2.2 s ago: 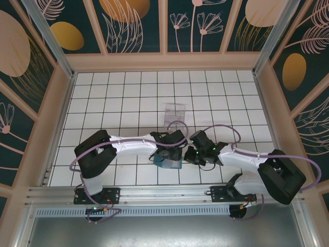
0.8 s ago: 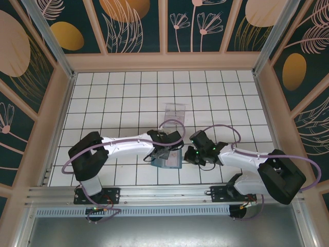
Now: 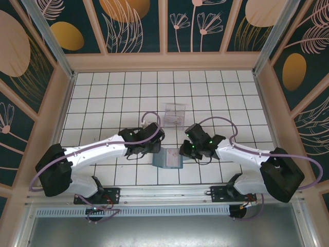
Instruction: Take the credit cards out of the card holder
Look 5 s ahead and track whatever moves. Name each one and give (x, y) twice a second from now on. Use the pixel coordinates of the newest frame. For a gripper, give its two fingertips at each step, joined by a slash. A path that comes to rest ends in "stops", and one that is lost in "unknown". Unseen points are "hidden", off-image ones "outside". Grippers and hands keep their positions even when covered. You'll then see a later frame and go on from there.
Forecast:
robot's left gripper: (150, 145)/(157, 145) (164, 146)/(170, 146) (163, 153)/(168, 152) (162, 155)/(167, 155) (161, 155)/(166, 155) (159, 155)/(163, 155) (162, 153)/(166, 153) (161, 156)/(165, 155) (163, 157)/(167, 156) stops

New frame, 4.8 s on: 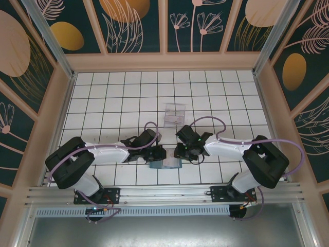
pink patterned credit card: (168, 157) (166, 157) (162, 156) (162, 146) (164, 136) (166, 126) (168, 118) (172, 118) (174, 119) stops
robot's left gripper: (164, 156)/(166, 156) (163, 156)/(164, 156) (159, 154)/(159, 154) (159, 145)/(159, 146) (163, 135)/(164, 135) (170, 123)/(170, 124) (171, 114)/(171, 114) (173, 117)/(173, 118) (176, 118)/(176, 119) (177, 112)/(177, 116) (171, 104)/(174, 108)
robot's right gripper: (177, 156)/(182, 157) (177, 156)/(182, 157) (177, 156)/(182, 157) (179, 154)/(183, 155) (185, 141)/(189, 142) (193, 136)/(197, 138) (194, 135)/(199, 137) (195, 134)/(200, 136) (196, 134)/(200, 136) (195, 135)/(199, 137) (188, 137)/(193, 139)

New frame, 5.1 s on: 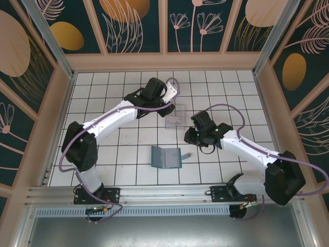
robot's left gripper: (169, 103)/(172, 107) (167, 111)/(172, 113) (171, 134)/(175, 135) (172, 151)/(177, 152) (171, 153)/(176, 153) (173, 153)/(173, 153) (168, 151)/(168, 151) (172, 150)/(172, 150) (171, 151)/(171, 151) (163, 150)/(168, 149) (148, 139)/(155, 137)
robot's right gripper: (187, 138)/(192, 140) (188, 148)/(192, 149) (187, 152)/(192, 153) (187, 153)/(192, 154) (187, 153)/(191, 154) (187, 154)/(191, 155) (187, 153)/(192, 154) (185, 146)/(190, 147) (178, 152)/(180, 152) (173, 157)/(175, 157) (164, 156)/(166, 157)

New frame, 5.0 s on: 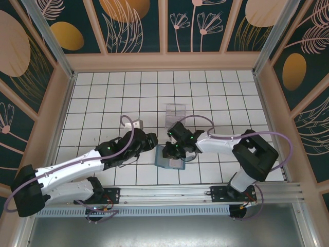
pink patterned credit card: (175, 158) (174, 158) (174, 158) (174, 157) (174, 157) (173, 157) (173, 157) (172, 157) (170, 157) stops
robot's left gripper: (148, 139)/(156, 137) (146, 141)/(154, 139) (160, 142)/(166, 142) (167, 147)/(172, 146) (166, 152)/(170, 152) (165, 153)/(168, 153) (164, 155)/(167, 155) (164, 156)/(167, 156) (161, 154)/(164, 154) (163, 152)/(166, 151) (162, 155)/(166, 154)
robot's right gripper: (164, 156)/(166, 157) (159, 156)/(161, 156) (172, 151)/(174, 152) (180, 156)/(185, 157) (179, 156)/(185, 157) (179, 155)/(185, 157) stops

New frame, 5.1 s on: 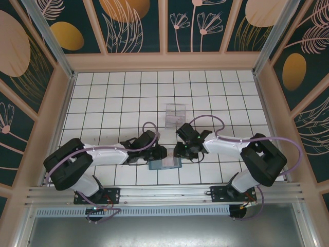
pink patterned credit card: (168, 157) (168, 157) (168, 157) (166, 158) (165, 158) (164, 158) (163, 146) (162, 134) (168, 126) (174, 120) (175, 119)
robot's left gripper: (162, 154)/(166, 154) (160, 154)/(164, 154) (162, 157)/(165, 156) (164, 157)/(165, 156) (162, 156)/(163, 156) (160, 156)/(160, 156) (156, 151)/(156, 151) (160, 132)/(160, 133) (169, 124)/(169, 124) (176, 117)/(176, 117) (176, 116)/(176, 117)
robot's right gripper: (177, 155)/(182, 156) (177, 155)/(182, 156) (177, 155)/(181, 156) (177, 155)/(181, 156) (177, 155)/(181, 156) (177, 155)/(181, 156) (177, 155)/(181, 156) (180, 147)/(184, 148) (197, 132)/(201, 134) (199, 133)/(203, 134) (200, 133)/(204, 135)

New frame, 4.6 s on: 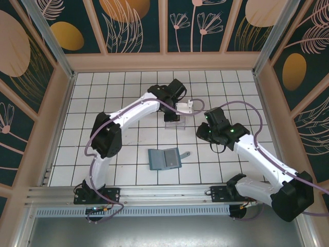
robot's left gripper: (177, 117)/(177, 117) (176, 116)/(176, 116) (176, 119)/(176, 119) (175, 114)/(175, 117) (175, 108)/(177, 112) (164, 111)/(169, 114) (162, 121)/(166, 122) (165, 137)/(168, 137) (170, 150)/(175, 150) (169, 157)/(175, 157) (171, 157)/(174, 157)
robot's right gripper: (200, 132)/(204, 134) (200, 133)/(204, 135) (200, 134)/(204, 136) (200, 134)/(204, 136) (193, 137)/(197, 139) (186, 145)/(190, 146) (184, 154)/(186, 154) (187, 145)/(189, 146) (194, 141)/(197, 142) stops

